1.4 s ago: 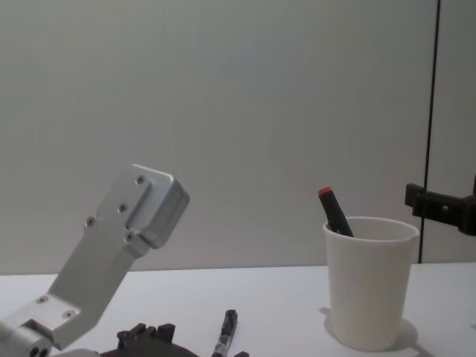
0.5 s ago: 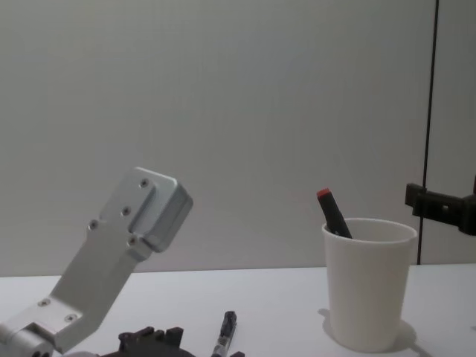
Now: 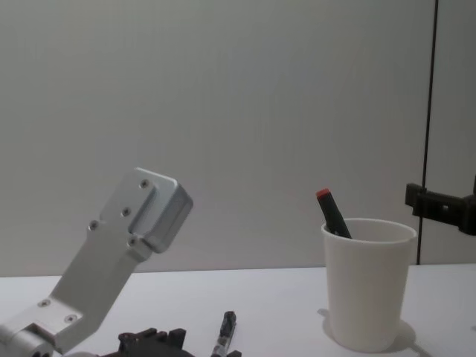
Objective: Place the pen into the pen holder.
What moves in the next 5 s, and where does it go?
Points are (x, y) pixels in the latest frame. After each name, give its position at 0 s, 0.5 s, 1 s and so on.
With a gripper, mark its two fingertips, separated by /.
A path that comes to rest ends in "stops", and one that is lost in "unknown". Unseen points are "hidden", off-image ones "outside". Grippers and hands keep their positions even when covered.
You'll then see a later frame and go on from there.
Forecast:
black ballpoint pen: (222, 344) (217, 344) (212, 344) (209, 343) (210, 343) (211, 342) (210, 339) (202, 333) (195, 303) (198, 227) (212, 116)
left gripper: (178, 336)/(235, 356) (181, 337)/(231, 355) (184, 338)/(228, 354) (186, 340)/(224, 354) (189, 342)/(220, 353) (192, 343)/(216, 352) (191, 343)/(210, 349) (181, 335)/(198, 341) (175, 305)/(191, 310) (177, 234)/(194, 238) (189, 125)/(207, 128)

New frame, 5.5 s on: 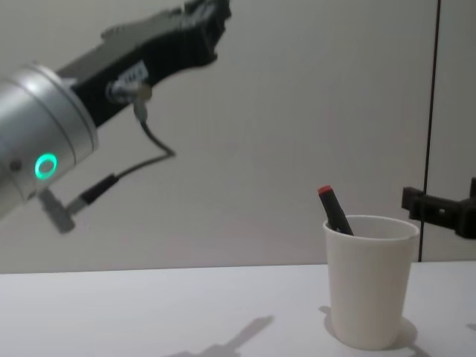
right gripper: (406, 199)/(473, 189) (367, 183)/(431, 183) (327, 119)/(381, 142) (291, 32)/(341, 74) (287, 0)/(343, 34) (297, 0)/(353, 0) outside outside outside outside outside

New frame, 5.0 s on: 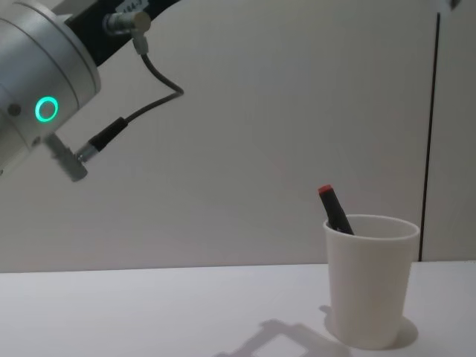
black ballpoint pen: hidden hidden hidden hidden hidden hidden hidden hidden hidden (337, 1) (383, 10)

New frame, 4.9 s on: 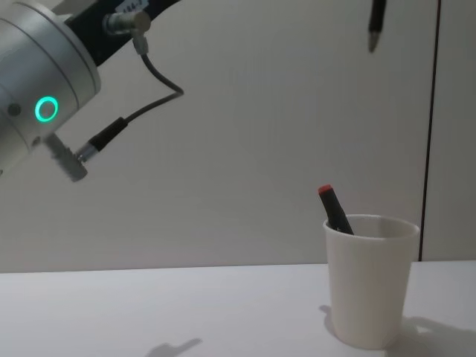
black ballpoint pen: (379, 4) (399, 36) (384, 114) (361, 131) (355, 145) (348, 176) (341, 237) (347, 252) (351, 262) stops
black marker with red end: (353, 260) (353, 260) (353, 260) (353, 260) (353, 260) (353, 260) (353, 260) (360, 259) (364, 258) stops
right gripper: outside (379, 0)/(396, 0) (360, 86)/(378, 84) (335, 105)/(353, 101) (328, 119)/(347, 115) (321, 147)/(339, 144) (312, 162)/(336, 155) (298, 160)/(350, 144) (308, 124)/(380, 105) (342, 77)/(419, 62) (373, 125)/(446, 111)

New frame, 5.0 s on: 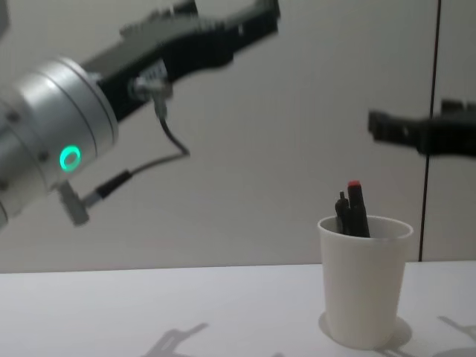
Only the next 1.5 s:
left gripper: (190, 10)/(274, 13) (177, 109)/(252, 127) (169, 155)/(240, 180) (167, 159)/(238, 184)
right gripper: (373, 125)/(446, 111) (399, 175)/(467, 164) (410, 196)/(475, 186) (410, 196)/(475, 186)

